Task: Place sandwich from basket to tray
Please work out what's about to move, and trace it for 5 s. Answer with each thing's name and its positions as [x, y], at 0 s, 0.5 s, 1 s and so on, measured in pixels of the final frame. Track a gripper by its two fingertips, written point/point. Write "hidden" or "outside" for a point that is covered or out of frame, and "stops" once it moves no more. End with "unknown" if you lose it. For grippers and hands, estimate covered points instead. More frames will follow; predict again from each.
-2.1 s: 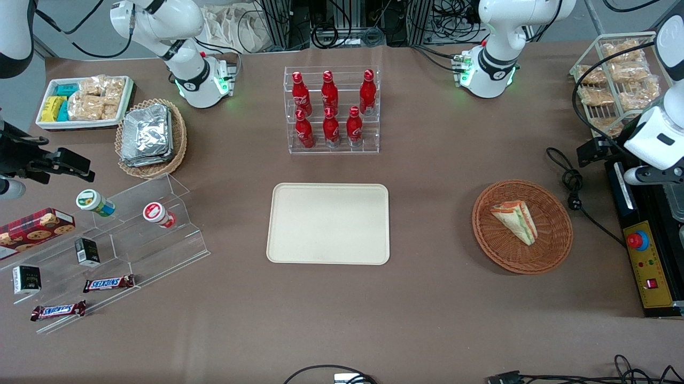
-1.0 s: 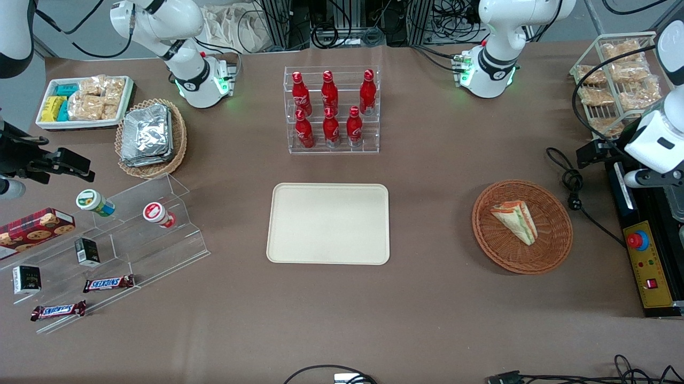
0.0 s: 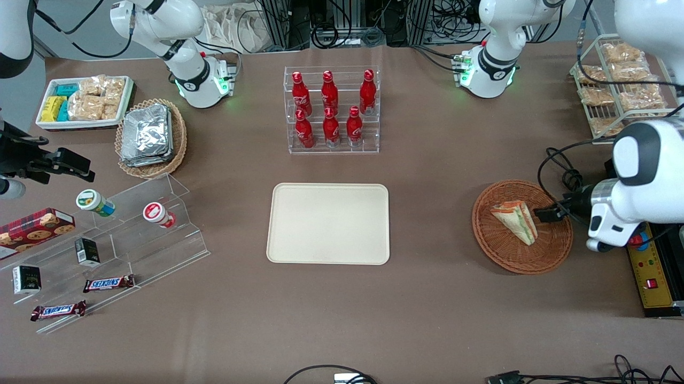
triangular sandwich: [516, 220] [516, 220] [516, 220] [516, 220] [516, 220] [516, 218] [494, 214] [466, 215] [432, 214] [394, 213] [386, 217]
gripper: [537, 211]/[564, 197] [522, 223]/[546, 208] [512, 228]/[534, 212] [504, 229]/[526, 214] [506, 227]/[518, 218] [514, 220]/[519, 217] [484, 218]/[490, 217] [451, 217]/[457, 216] [421, 216]/[427, 216] [386, 213]/[391, 213] [374, 214]/[379, 215]

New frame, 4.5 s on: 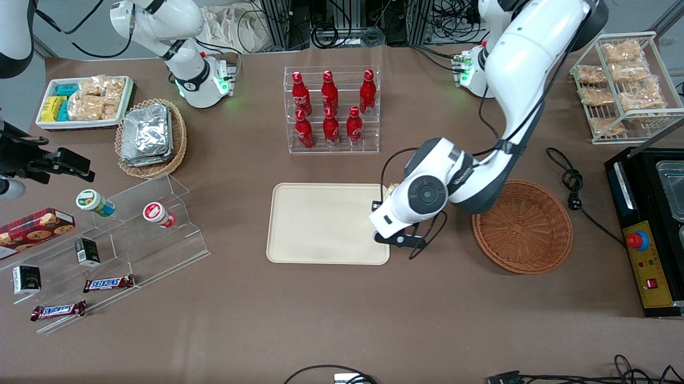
triangular sandwich: [394, 212] [387, 216] [379, 221] [372, 224] stops
gripper: [388, 212]/[393, 213] [374, 214]/[379, 215] [370, 218]/[376, 219] [359, 225]/[382, 228] [383, 236]/[414, 239] [470, 218]/[508, 218] [546, 188]/[588, 185] [578, 178]/[621, 173] [576, 173]/[618, 168] [579, 163]/[623, 157] [579, 158]/[624, 154]

